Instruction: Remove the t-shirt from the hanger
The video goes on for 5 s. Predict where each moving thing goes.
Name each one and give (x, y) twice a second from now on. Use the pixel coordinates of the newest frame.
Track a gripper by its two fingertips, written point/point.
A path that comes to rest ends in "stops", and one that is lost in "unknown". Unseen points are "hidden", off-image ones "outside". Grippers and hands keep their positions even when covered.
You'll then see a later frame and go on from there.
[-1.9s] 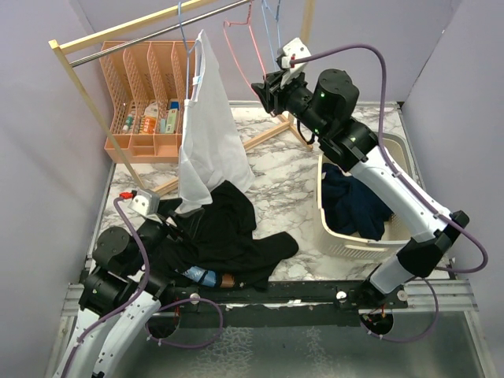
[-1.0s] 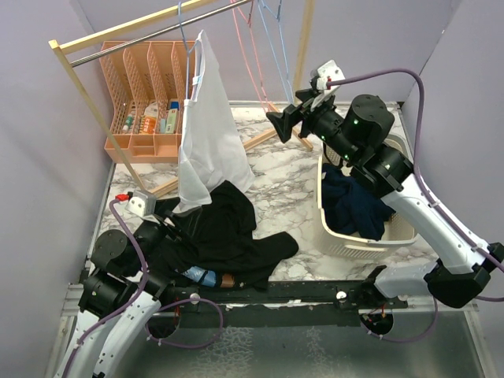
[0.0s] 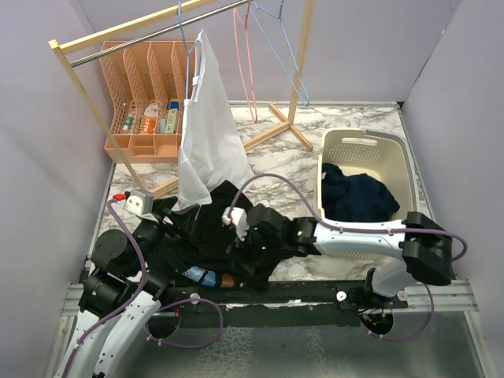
black t-shirt: (218, 240) (216, 242) (214, 243) (239, 227) (301, 184) (343, 154) (373, 165) (351, 189) (349, 192) (354, 195) (356, 197)
white t-shirt: (209, 138) (209, 138) (209, 138) (209, 138) (220, 149) (231, 144) (226, 138) stops
pink wire hanger: (247, 61) (248, 60) (250, 60) (255, 58) (256, 58) (259, 56) (259, 56) (250, 57) (258, 56) (253, 57) (258, 55)
robot's left gripper: (179, 197)/(198, 204) (178, 197)/(197, 203) (157, 200)/(177, 202) stops
robot's right gripper: (233, 269)/(242, 248) (209, 275)/(215, 251) (214, 268)/(217, 259) (249, 193)/(250, 193) (330, 138)/(331, 139) (399, 66)/(401, 67) (440, 116)/(442, 117) (339, 168)/(365, 170) (321, 179)/(345, 181) (344, 178)/(362, 185) (338, 184)/(357, 193)

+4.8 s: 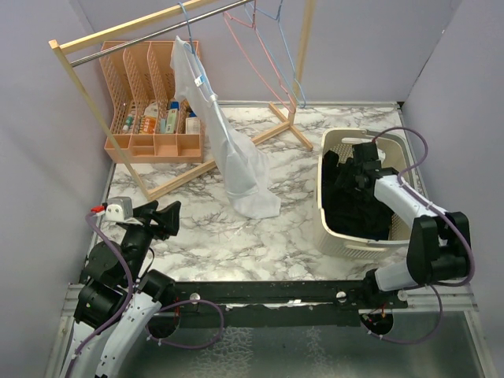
white t-shirt: (228, 141) (228, 141) (228, 141) (228, 141) (228, 141) (222, 133) (217, 120) (220, 114) (235, 151) (244, 198) (245, 221)
blue wire hanger: (198, 67) (198, 67) (198, 67) (198, 67) (198, 67) (198, 66) (199, 60) (206, 63) (223, 111) (238, 177) (239, 212)
robot's left gripper: (159, 200)/(178, 201) (163, 199)/(183, 199) (165, 198)/(185, 199) (166, 198)/(186, 199) (165, 199)/(185, 199) (164, 199)/(184, 199) (164, 199)/(184, 199) (164, 199)/(184, 200) (176, 195)/(200, 203) (218, 181)/(233, 208) (239, 197)/(241, 225)
robot's right gripper: (338, 187)/(354, 195) (341, 151)/(366, 161) (315, 133)/(320, 129) (222, 109)/(243, 92) (214, 113)/(236, 99) (219, 115)/(233, 109) (227, 113)/(228, 113) (233, 101)/(235, 100) (268, 164)/(269, 163) (291, 230)/(292, 228) (291, 242)/(291, 241)

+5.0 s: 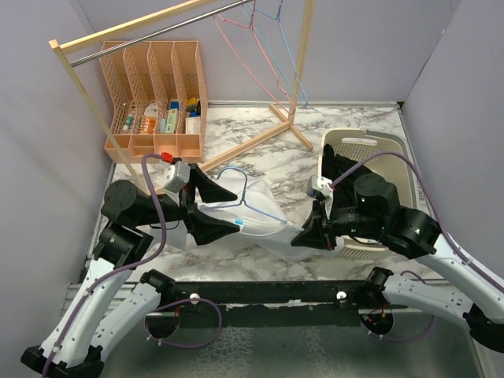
white t-shirt: (246, 221) (238, 223) (229, 225) (222, 230) (216, 235) (206, 241) (211, 244) (215, 245) (218, 242) stops
blue wire hanger: (239, 212) (230, 210) (219, 208) (215, 202) (212, 198) (214, 197) (222, 207) (235, 201) (247, 174) (237, 119) (225, 61)
robot's left gripper: (238, 197)/(240, 226) (247, 200)/(247, 207) (239, 195)/(239, 196) (222, 184)/(223, 184) (197, 176)/(198, 176) (223, 181)/(224, 182) (246, 199)/(246, 200) (241, 182)/(245, 196) (208, 184)/(225, 195) (191, 194)/(210, 203) (191, 196)/(209, 204)
robot's right gripper: (291, 242)/(291, 241) (282, 240)/(282, 238) (280, 242)/(283, 226) (295, 218)/(296, 217) (314, 197)/(315, 197) (300, 211)/(310, 200) (279, 221)/(283, 205) (283, 220)/(283, 219) (303, 218)/(303, 216) (265, 142)/(267, 141) (245, 102)/(246, 102)

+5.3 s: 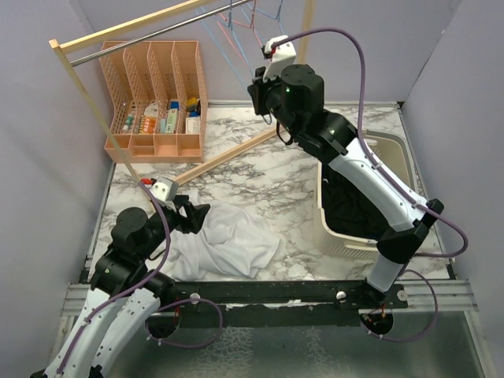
white t-shirt: (220, 239) (220, 239) (220, 239) (220, 239) (213, 239) (211, 237) (223, 233) (242, 234) (243, 234) (277, 204) (333, 147)
blue wire hanger: (233, 49) (225, 55) (220, 65) (220, 67) (222, 67) (213, 67) (225, 67) (216, 67) (224, 67) (217, 67) (220, 67)
robot's left gripper: (191, 196)/(209, 204) (191, 196)/(210, 204) (191, 196)/(210, 204) (181, 195)/(201, 200) (130, 206)/(148, 201) (129, 207)/(146, 201) (129, 207)/(147, 201) (129, 207)/(147, 201) (129, 207)/(147, 201) (133, 205)/(151, 200) (167, 198)/(185, 198)
robot's right gripper: (250, 87)/(251, 87) (243, 91)/(244, 90) (238, 145)/(257, 129) (221, 267)/(230, 241) (194, 260)/(206, 235) (184, 266)/(201, 244) (213, 239)/(214, 238) (224, 242)/(247, 225) (230, 241)/(243, 232) (288, 185)/(291, 184) (367, 108)/(370, 109)

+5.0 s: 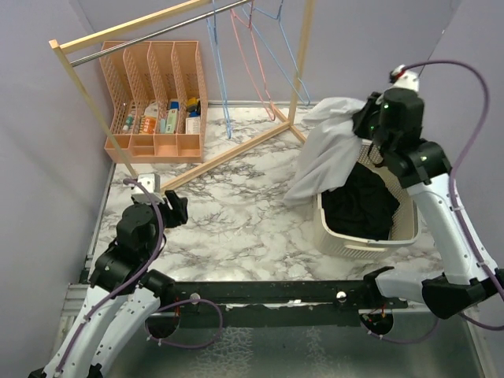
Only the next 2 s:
white t-shirt: (330, 147) (379, 134) (355, 193) stops
robot's left gripper: (168, 198)/(185, 197) (168, 197)/(185, 197) (171, 197)/(189, 197) (172, 197)/(197, 197) (175, 197)/(200, 198)
robot's right gripper: (354, 117)/(358, 118) (413, 86)/(417, 88) (344, 190)/(352, 192) (333, 150)/(362, 157) (309, 170)/(332, 165)

